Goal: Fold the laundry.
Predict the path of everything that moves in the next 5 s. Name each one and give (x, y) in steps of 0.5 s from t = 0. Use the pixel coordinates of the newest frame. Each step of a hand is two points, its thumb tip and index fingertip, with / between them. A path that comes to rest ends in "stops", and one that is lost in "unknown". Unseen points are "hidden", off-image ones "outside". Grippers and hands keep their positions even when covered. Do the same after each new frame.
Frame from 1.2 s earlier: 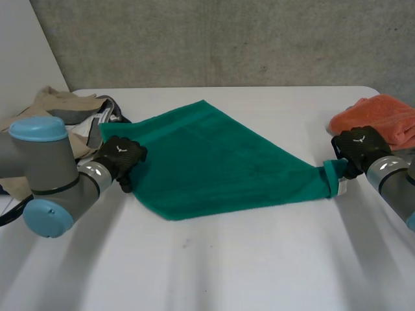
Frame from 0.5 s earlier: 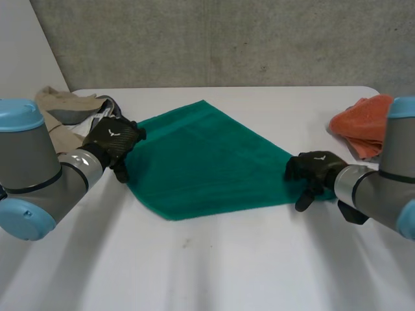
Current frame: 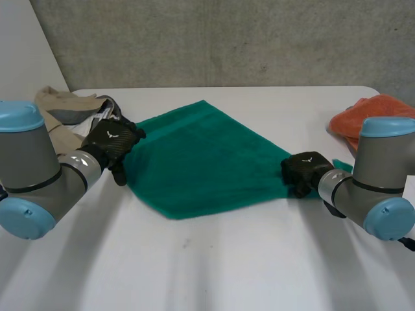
green towel: (209, 163) (218, 160) (227, 156) (221, 165) (207, 180) (212, 176) (217, 172) (222, 76) (229, 117) (239, 146) (239, 146)
left robot hand: (122, 183)/(143, 136) (128, 175)/(143, 139) (133, 167)/(144, 142) (143, 170)/(155, 140) (145, 185)/(162, 143) (130, 199)/(141, 166) (115, 212)/(121, 189) (83, 12)/(89, 1) (119, 150)/(127, 133) (104, 137)/(112, 125) (100, 115)/(104, 104)
right robot hand: (298, 194)/(287, 181) (306, 153)/(296, 140) (314, 112)/(305, 99) (306, 102)/(298, 74) (285, 122)/(279, 78) (285, 120)/(278, 88) (285, 118)/(276, 98) (326, 26)/(320, 10) (316, 159)/(301, 139) (319, 188)/(309, 144) (316, 194)/(311, 179)

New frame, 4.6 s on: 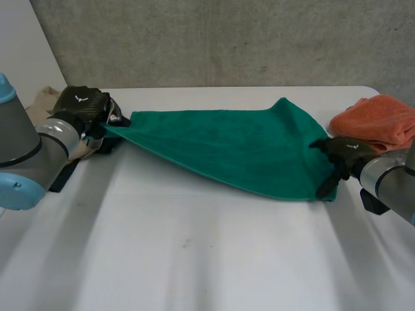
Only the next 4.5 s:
green towel: (241, 148) (237, 139) (226, 103) (216, 67) (214, 91) (224, 200) (215, 172) (213, 169) stops
left robot hand: (101, 134)/(108, 123) (95, 105)/(100, 94) (74, 56)/(78, 47) (52, 6)/(57, 0) (89, 104)/(93, 95) (67, 241)/(83, 229) (98, 145)/(113, 128) (102, 137)/(116, 120) (105, 130)/(118, 114) (106, 133)/(119, 117)
right robot hand: (320, 196)/(311, 146) (323, 178)/(318, 163) (357, 94)/(353, 82) (392, 11)/(388, 1) (349, 102)/(343, 89) (402, 233)/(392, 229) (361, 133)/(348, 111) (344, 145)/(334, 123) (331, 154)/(323, 135) (333, 157)/(327, 146)

